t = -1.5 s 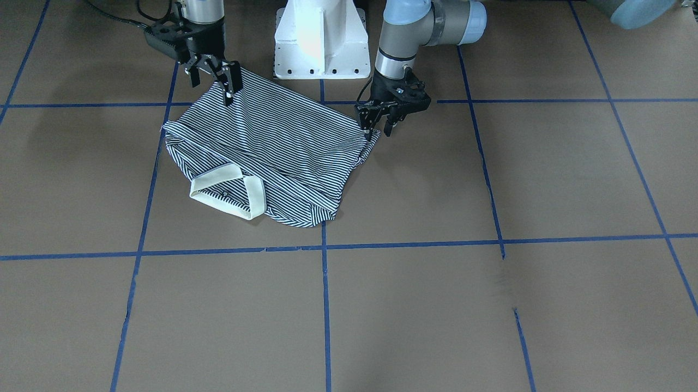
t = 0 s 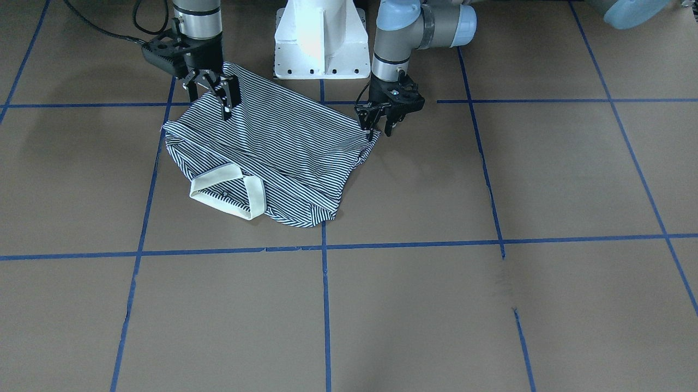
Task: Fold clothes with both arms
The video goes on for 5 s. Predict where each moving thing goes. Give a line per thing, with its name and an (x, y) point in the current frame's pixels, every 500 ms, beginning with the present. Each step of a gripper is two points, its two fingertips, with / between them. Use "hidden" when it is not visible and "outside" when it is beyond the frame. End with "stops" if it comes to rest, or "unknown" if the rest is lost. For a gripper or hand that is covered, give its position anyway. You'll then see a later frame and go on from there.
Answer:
striped shirt with white collar: (268, 151) (277, 153) (285, 155) (297, 163) (320, 188) (343, 212) (356, 225) stops
robot's left gripper: (386, 138)/(369, 142) (376, 140)/(374, 141) (385, 141)/(385, 141) (410, 173)/(409, 173) (425, 267)/(424, 267) (452, 318)/(441, 320) (454, 255)/(436, 255) (469, 221)/(451, 220) (466, 217)/(449, 216) stops
robot's right gripper: (226, 119)/(195, 102) (226, 119)/(195, 102) (227, 120)/(196, 103) (226, 121)/(195, 104) (225, 122)/(193, 104) (230, 121)/(198, 105) (272, 132)/(238, 121) (315, 132)/(279, 129) (324, 132)/(289, 134) (322, 134)/(288, 137) (302, 141)/(268, 144)

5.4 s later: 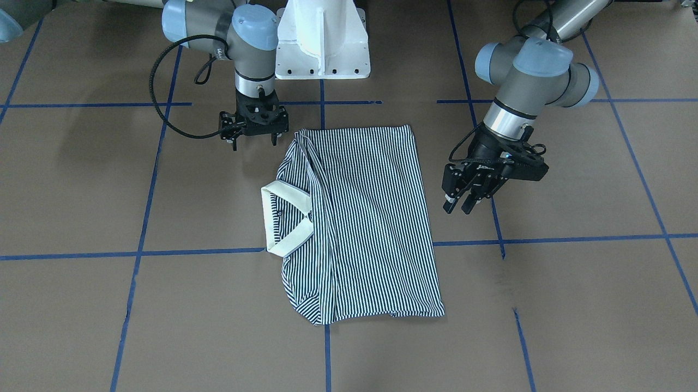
robot's left gripper: (464, 214)/(446, 213) (470, 208)/(453, 206) (477, 198)/(460, 196) (477, 197)/(460, 195) (477, 197)/(460, 196) (477, 197)/(460, 195) (476, 197)/(459, 195) (479, 186)/(463, 184) (483, 173)/(466, 171) stops
robot's right gripper: (273, 144)/(237, 149) (303, 152)/(266, 157) (317, 158)/(282, 163) (323, 157)/(288, 162) (319, 160)/(285, 164) (306, 169)/(271, 173) (283, 173)/(246, 178) (304, 178)/(266, 183) (329, 176)/(293, 181) (328, 172)/(292, 177) (316, 179)/(281, 184)

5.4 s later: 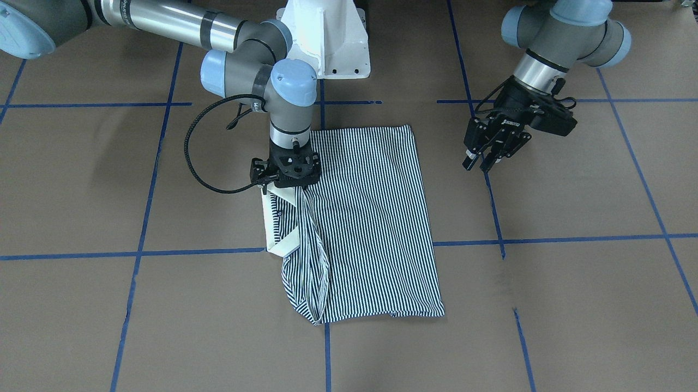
robot's left gripper: (482, 173)/(466, 170) (481, 172)/(465, 169) (480, 168)/(463, 165) (480, 168)/(463, 165) (480, 168)/(463, 165) (480, 168)/(464, 165) (480, 168)/(464, 165) (474, 163)/(458, 160) (426, 135)/(412, 134) (409, 123)/(395, 125) (404, 123)/(391, 125)
robot's right gripper: (303, 187)/(266, 192) (280, 184)/(243, 190) (305, 161)/(268, 158) (313, 149)/(286, 138) (307, 147)/(289, 137) (305, 146)/(292, 138) (301, 142)/(300, 141) (301, 137)/(301, 137) (293, 133)/(292, 132) stops

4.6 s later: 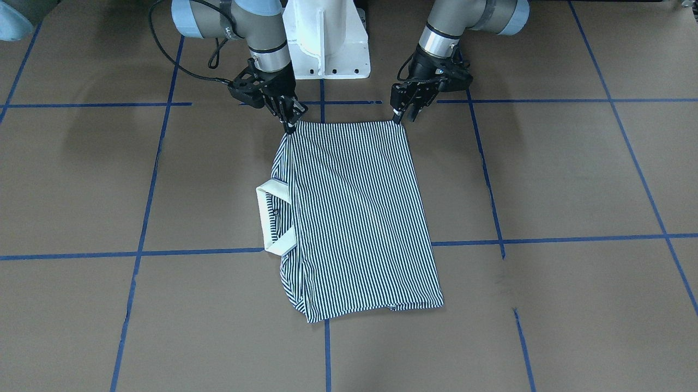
striped shirt with white collar: (350, 221) (350, 221) (350, 221) (350, 221) (348, 218) (342, 206) (330, 186) (324, 183) (324, 199) (325, 214) (325, 216)
robot's left gripper: (408, 123)/(395, 125) (404, 123)/(390, 125) (402, 123)/(390, 125) (399, 123)/(392, 124) (395, 122)/(395, 122) (386, 96)/(385, 96) (373, 68)/(373, 68) (387, 110)/(387, 110) (402, 167)/(401, 167) (422, 247)/(408, 250) (411, 251)/(403, 252)
robot's right gripper: (292, 132)/(291, 132) (292, 132)/(291, 132) (292, 132)/(292, 131) (292, 131)/(292, 131) (292, 130)/(292, 130) (279, 113)/(278, 113) (265, 77)/(264, 77) (265, 135)/(264, 134) (274, 202)/(273, 202) (283, 281)/(274, 275) (287, 290)/(253, 271)

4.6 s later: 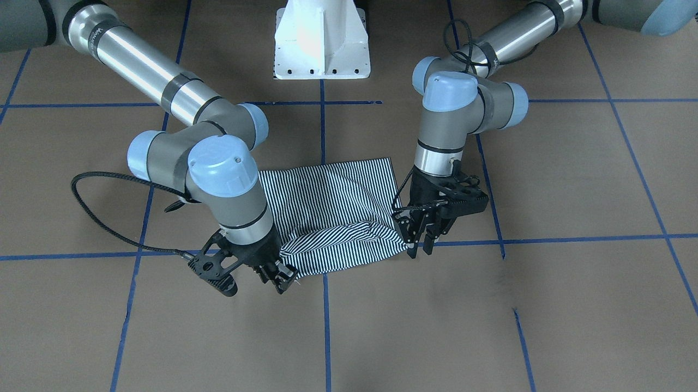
robot's left gripper: (425, 253)/(410, 256) (405, 247)/(399, 248) (359, 217)/(359, 217) (350, 231)/(350, 231) (368, 281)/(368, 281) (398, 280)/(398, 280) (483, 238)/(483, 238) (668, 232)/(668, 232) outside outside outside
robot's right gripper: (283, 288)/(270, 280) (289, 285)/(255, 265) (285, 247)/(254, 232) (284, 240)/(254, 225) (284, 235)/(254, 221) (277, 237)/(247, 223) (192, 250)/(158, 238) (6, 251)/outside outside outside outside

